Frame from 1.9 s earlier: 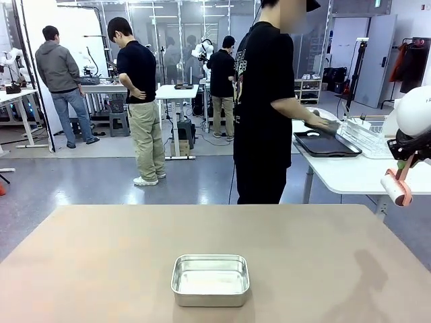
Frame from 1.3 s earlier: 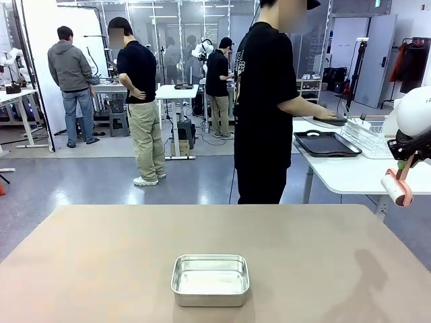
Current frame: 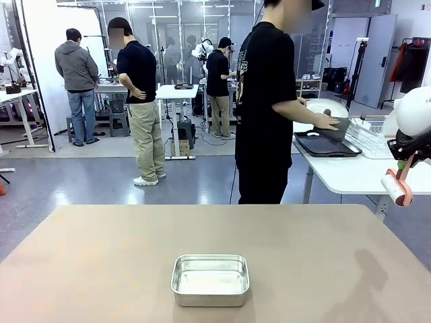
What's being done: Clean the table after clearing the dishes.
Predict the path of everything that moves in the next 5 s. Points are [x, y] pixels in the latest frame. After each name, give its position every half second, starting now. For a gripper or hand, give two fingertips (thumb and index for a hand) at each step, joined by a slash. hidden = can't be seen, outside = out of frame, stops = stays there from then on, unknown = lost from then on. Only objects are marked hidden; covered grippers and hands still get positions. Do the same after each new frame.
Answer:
pink lint roller: [399, 183] [397, 181] [365, 169] [298, 164] [257, 194] [241, 214] [236, 227] [217, 252] [206, 259] [209, 256] [209, 262]
white round plate: [326, 113] [365, 91] [390, 117] [393, 125] [394, 125] [394, 125] [394, 125] [394, 125] [394, 125] hidden hidden
dark gray cloth: [333, 128] [312, 134] [311, 138] [310, 138] hidden hidden hidden hidden hidden hidden hidden
hand on the left: [331, 118]/[340, 122] [317, 122]/[322, 128] [315, 124]/[319, 132] [315, 123]/[320, 131] outside outside outside outside outside outside [196, 176]/[192, 185]
hand on the right: [309, 100]/[307, 106] [352, 86]/[351, 86] [385, 90]/[383, 98] outside outside outside outside outside outside outside outside
robot's right gripper: [408, 165]/[399, 165] [408, 165]/[399, 165] [380, 149]/[373, 150] [303, 140]/[298, 143] [259, 180]/[257, 185] [244, 192]/[242, 198] [243, 199]/[241, 204] [212, 236]/[212, 242] [205, 237]/[204, 243] [209, 236]/[208, 241] [208, 243]/[208, 249]

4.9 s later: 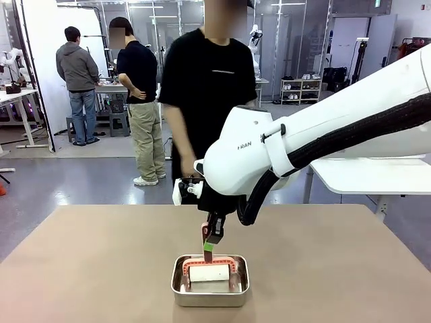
hand on the left: [197, 175]/[193, 184] [190, 180]/[187, 188] [183, 185]/[180, 193] [179, 189]/[177, 197] [177, 193]/[175, 201] [171, 196]/[168, 203] stops
robot's right gripper: [208, 242]/[207, 248] [209, 243]/[209, 249] [213, 233]/[210, 254] [214, 225]/[210, 248] [215, 219]/[211, 242] [215, 219]/[210, 242] [215, 219]/[210, 242] [212, 216]/[207, 237] [238, 182]/[237, 178] [298, 164]/[305, 138] [373, 183]/[379, 153]

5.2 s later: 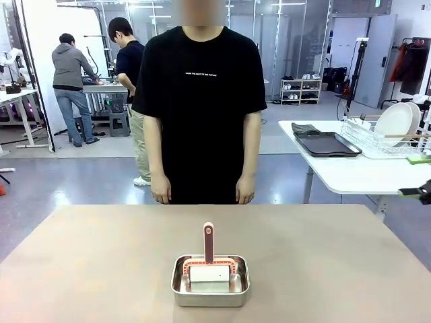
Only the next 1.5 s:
robot's right gripper: [399, 191]/[406, 161] [426, 200]/outside stops

